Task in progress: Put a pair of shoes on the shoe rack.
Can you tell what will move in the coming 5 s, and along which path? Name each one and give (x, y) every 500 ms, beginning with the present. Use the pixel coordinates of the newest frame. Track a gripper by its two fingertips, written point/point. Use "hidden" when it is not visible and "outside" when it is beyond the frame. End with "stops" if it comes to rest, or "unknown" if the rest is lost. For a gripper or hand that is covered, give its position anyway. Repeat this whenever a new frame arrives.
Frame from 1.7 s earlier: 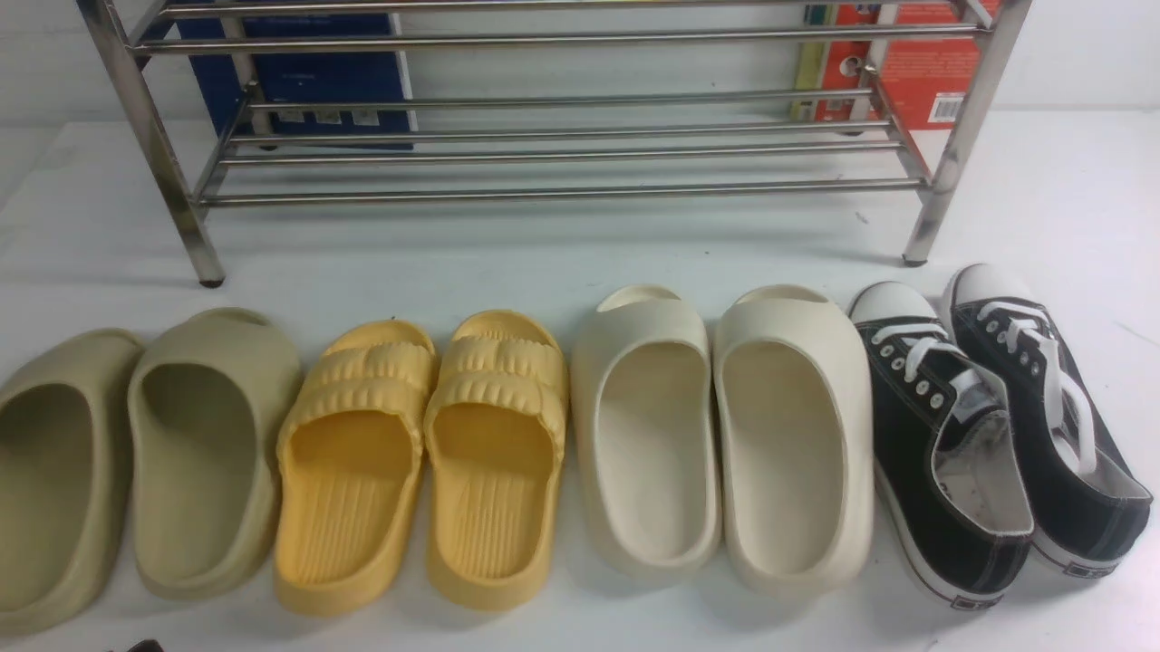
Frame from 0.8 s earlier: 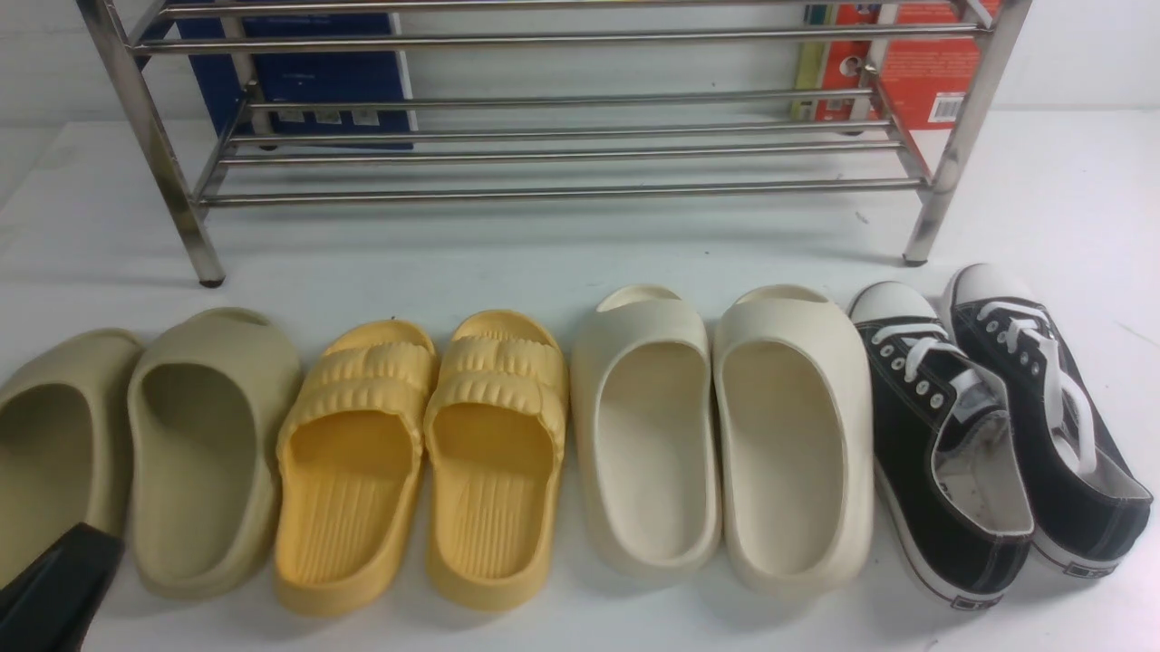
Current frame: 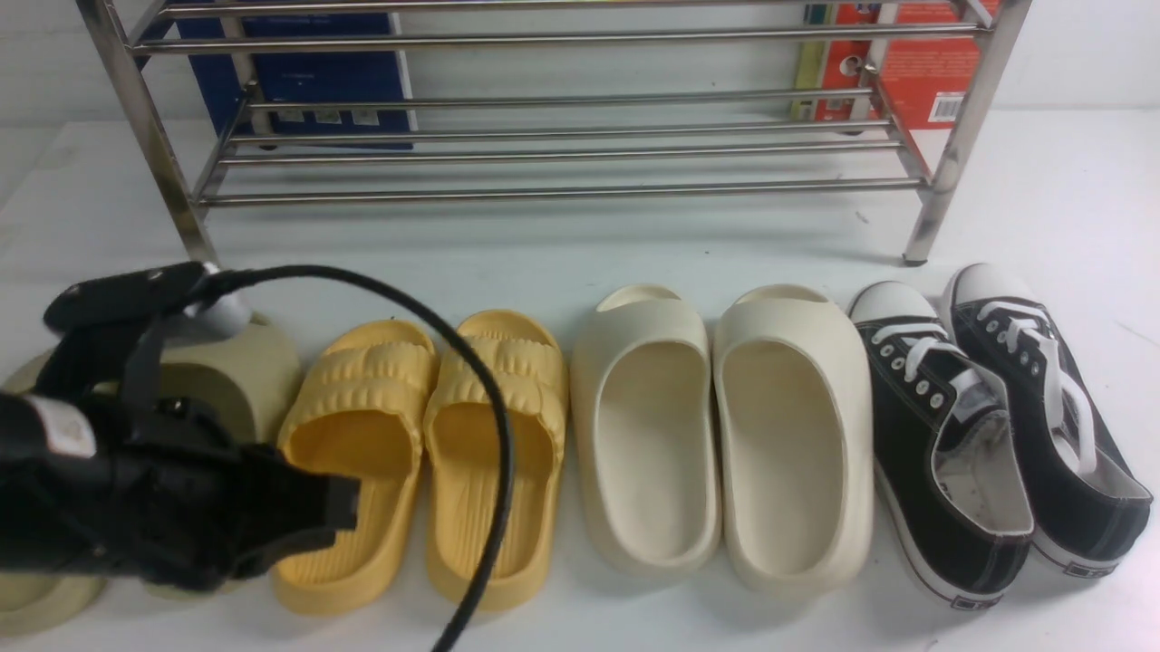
robot's left gripper: (337, 510)/(337, 510) (419, 469)/(419, 469) (381, 425)/(432, 413) (401, 400)/(444, 388) (406, 404)/(436, 396) (400, 406)/(433, 398) (404, 404)/(428, 399) (418, 404)/(418, 404) (412, 415)/(412, 415) (387, 441)/(424, 437) (398, 458)/(428, 456)

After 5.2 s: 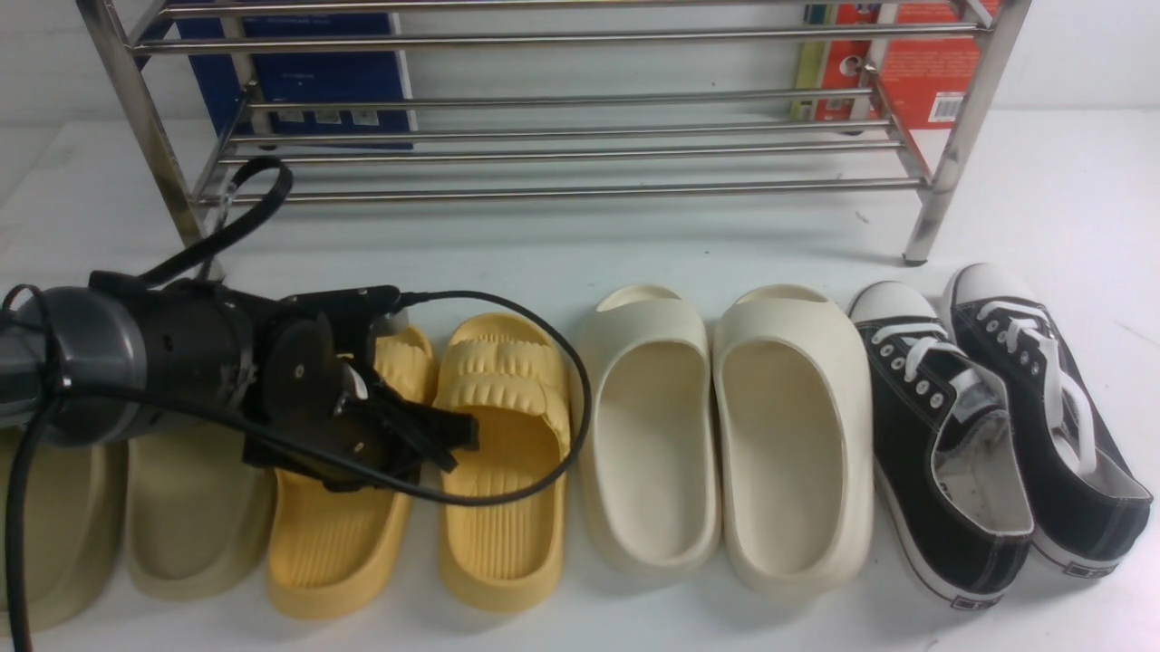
yellow slipper: (350, 467) (334, 450) (323, 353) (314, 245) (306, 155) (308, 147) stops
robot's left gripper: (407, 458)/(422, 457) (402, 421)/(406, 421) (391, 262)/(396, 262) (393, 148)/(397, 149) (360, 138)/(364, 139) (357, 134)/(360, 135) (363, 125)/(370, 127) (344, 115)/(380, 121) (373, 166)/(383, 167) (261, 258)/(261, 258) (253, 226)/(253, 226)

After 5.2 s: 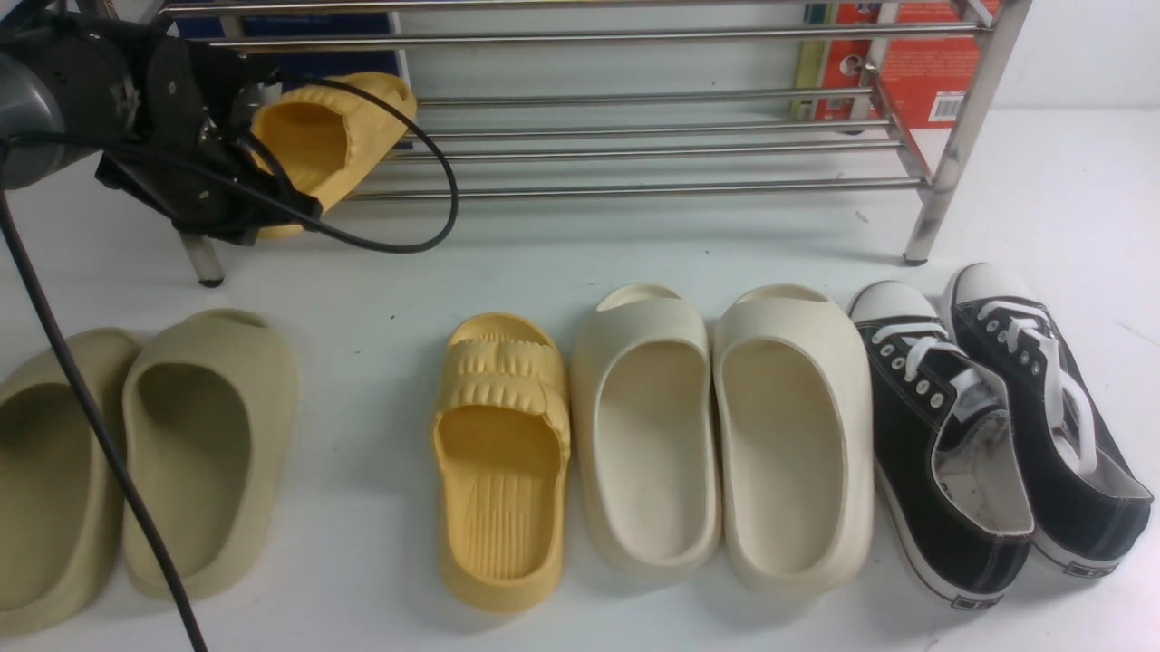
robot's left gripper: (264, 215)/(264, 215) (302, 235)/(302, 235) (293, 228)/(293, 228) (312, 206)/(312, 206) (410, 142)/(410, 142) (403, 111)/(403, 111) (380, 88)/(380, 88) (432, 179)/(432, 179) (489, 450)/(489, 450) (433, 439)/(472, 440) (431, 438)/(466, 436)

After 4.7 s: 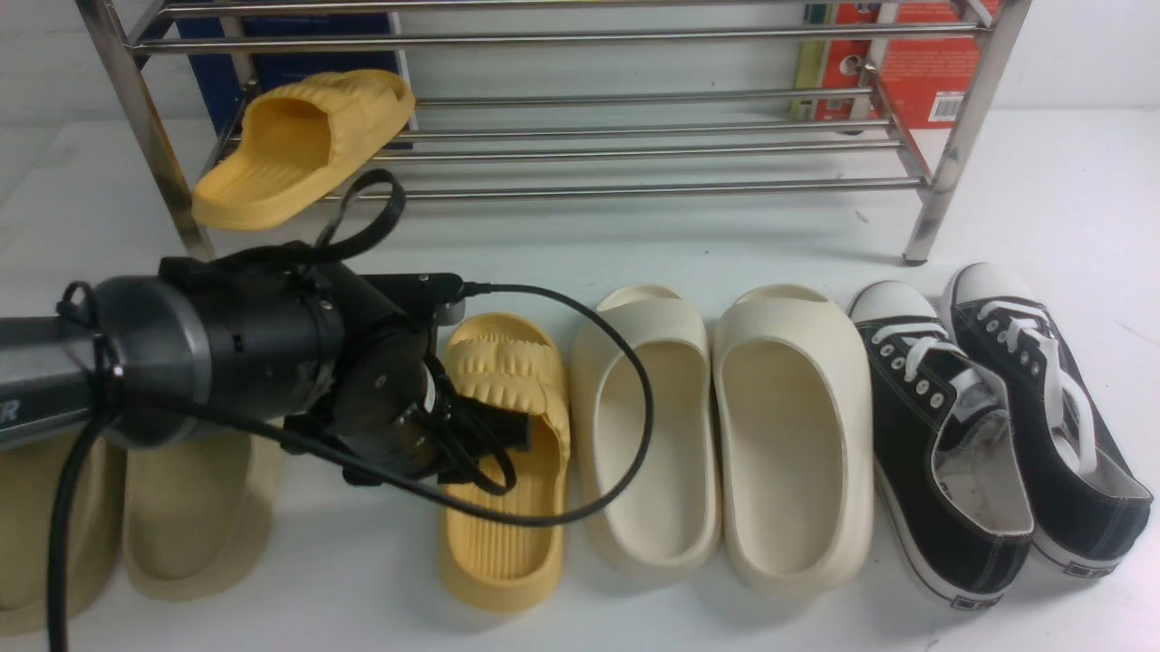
yellow slipper: (502, 460) (498, 460) (496, 346) (493, 232) (480, 155) (463, 139) (455, 143) (446, 159) stops
robot's left gripper: (425, 451)/(473, 450) (450, 430)/(458, 430) (462, 204)/(469, 204) (429, 133)/(436, 132) (421, 116)/(427, 115) (419, 127)/(425, 126) (410, 106)/(428, 103) (396, 94)/(430, 85) (389, 117)/(423, 108) (392, 158)/(415, 157) (420, 307)/(420, 307)

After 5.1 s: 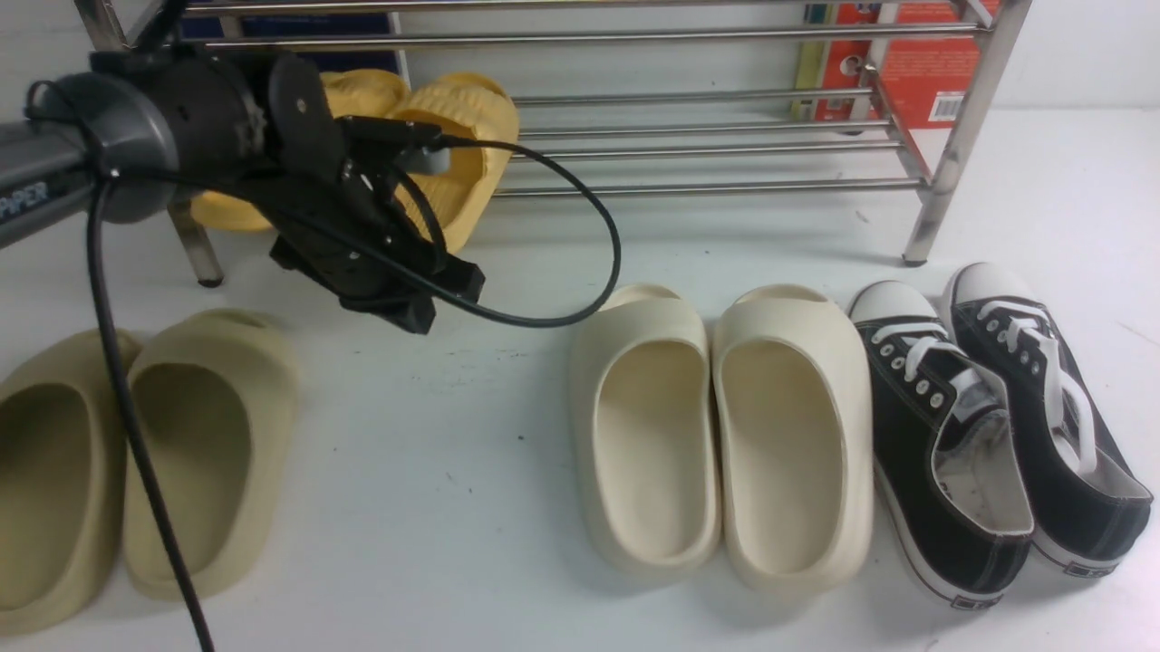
yellow slipper: (446, 163) (446, 160) (448, 156) (449, 153) (455, 141) (466, 136) stops
robot's left gripper: (433, 304)/(433, 304) (448, 229)/(448, 229) (457, 204)/(457, 204) (365, 263)/(365, 263) (394, 202)/(394, 202) (425, 201)/(425, 201) (430, 246)/(430, 246) (305, 234)/(305, 234) (162, 461)/(162, 461) (180, 539)/(180, 539) (64, 538)/(64, 538)

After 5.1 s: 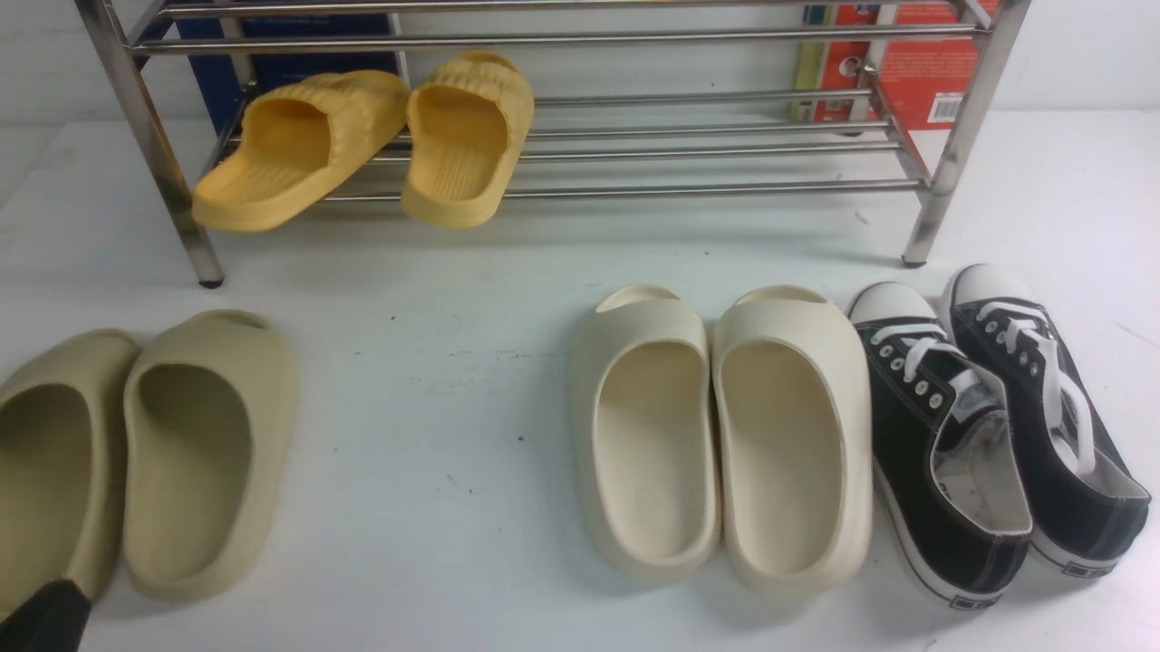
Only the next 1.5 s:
robot's left gripper: (63, 572)/(63, 572) outside stops

